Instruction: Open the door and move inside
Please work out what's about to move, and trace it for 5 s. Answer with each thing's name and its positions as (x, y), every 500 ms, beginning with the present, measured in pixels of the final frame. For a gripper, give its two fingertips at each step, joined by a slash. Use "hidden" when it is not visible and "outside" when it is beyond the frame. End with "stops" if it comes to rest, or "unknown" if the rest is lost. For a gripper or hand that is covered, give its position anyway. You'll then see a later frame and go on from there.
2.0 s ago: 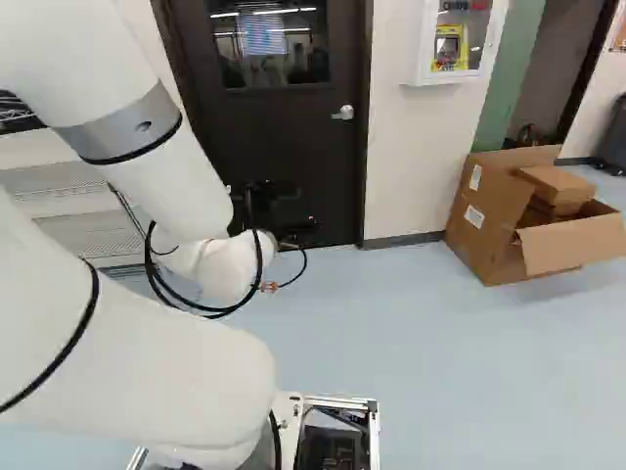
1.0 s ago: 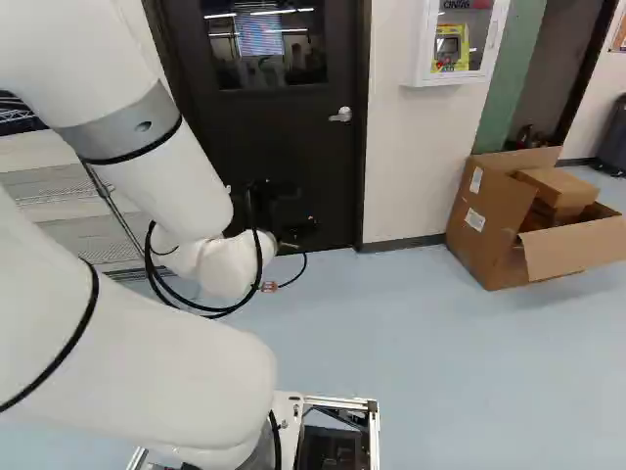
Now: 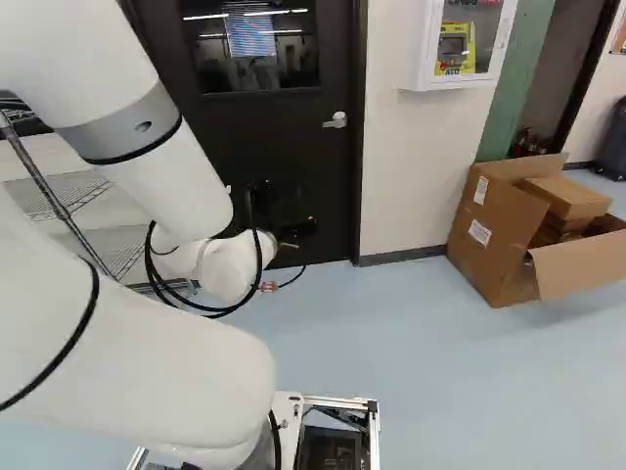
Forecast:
dark door with window and lever handle: (260, 121) (254, 125) (249, 128) (242, 133) (234, 139) (226, 144) (217, 150) stops
black robot gripper: (312, 224)/(317, 226) (312, 224)/(317, 226) (312, 224)/(317, 226) (312, 224)/(317, 226) (312, 224)/(317, 226) (312, 224)/(317, 226) (312, 224)/(317, 226) (312, 218)/(317, 220) (311, 208)/(316, 210) (311, 198)/(316, 200) (311, 183)/(316, 185)

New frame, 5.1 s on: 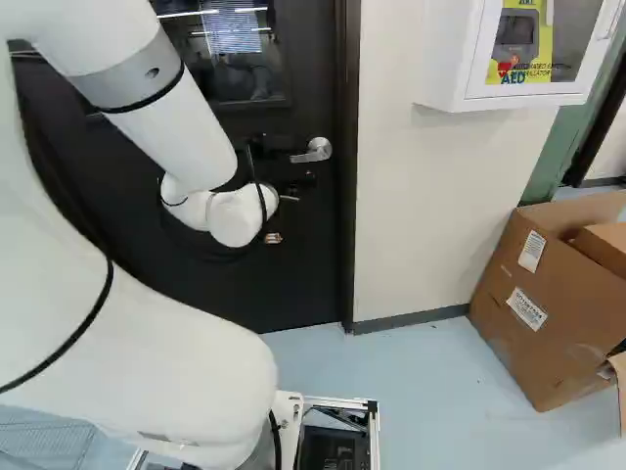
black robot gripper: (311, 180)/(316, 182) (310, 165)/(315, 167) (311, 152)/(316, 154) (311, 146)/(316, 148) (309, 145)/(314, 147) (308, 153)/(313, 155) (307, 164)/(312, 166) (308, 170)/(313, 172) stops

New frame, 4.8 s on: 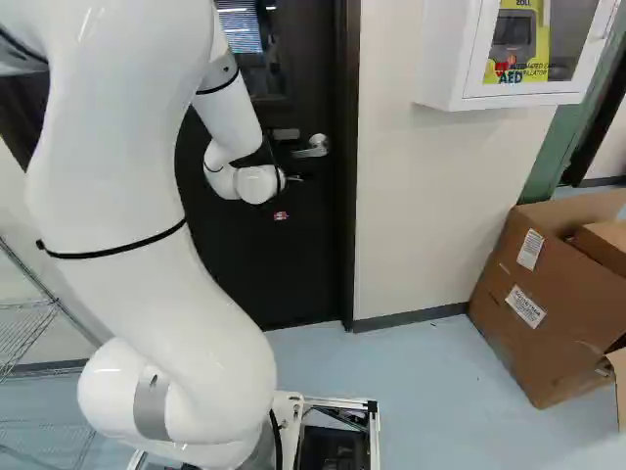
black robot gripper: (309, 174)/(314, 176) (309, 169)/(314, 171) (307, 166)/(312, 168) (305, 163)/(309, 165) (304, 163)/(308, 165) (304, 165)/(308, 167) (304, 169)/(308, 171) (304, 172)/(309, 174) (303, 175)/(308, 177) (299, 180)/(304, 182) (296, 184)/(301, 185)

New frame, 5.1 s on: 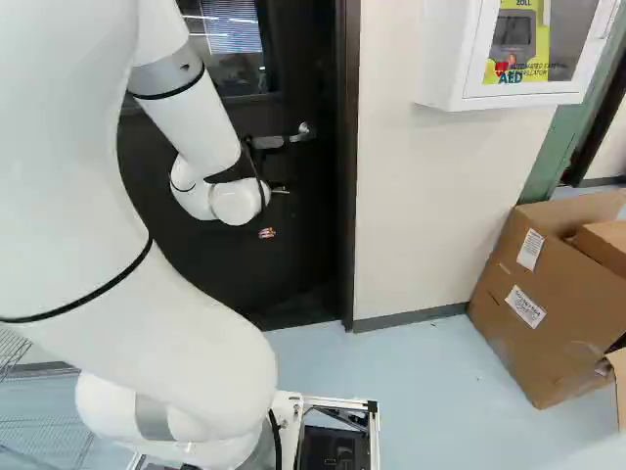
dark door with window and lever handle: (211, 141) (210, 141) (208, 141) (215, 141) (231, 141) (262, 140) (272, 141) (269, 144) (264, 149) (260, 154) (257, 156)

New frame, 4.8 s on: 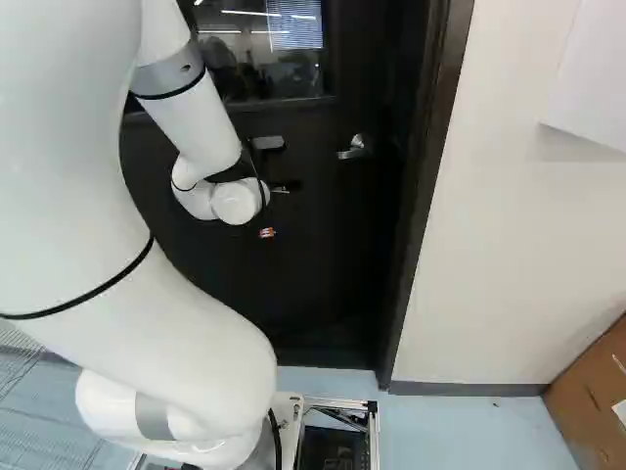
dark door with window and lever handle: (257, 157) (256, 155) (255, 154) (251, 151) (247, 148) (241, 147) (232, 145) (220, 143) (206, 142) (191, 141) (179, 141)
black robot gripper: (296, 184)/(301, 186) (298, 184)/(303, 186) (299, 183)/(304, 185) (293, 181)/(298, 183) (284, 178)/(289, 180) (273, 175)/(278, 177) (262, 172)/(267, 174) (251, 169)/(255, 171) (241, 166)/(245, 168) (231, 164)/(235, 166) (226, 164)/(230, 166)

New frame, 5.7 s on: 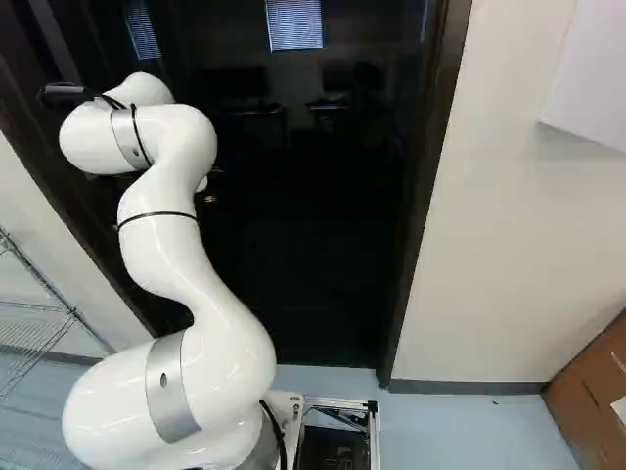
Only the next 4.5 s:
black robot gripper: (220, 164)/(224, 166) (232, 166)/(236, 168) (246, 169)/(249, 171) (254, 170)/(258, 172) (256, 170)/(261, 172) (256, 169)/(261, 171) (257, 167)/(262, 169) (260, 167)/(265, 169) (268, 169)/(273, 171) (282, 174)/(287, 176)

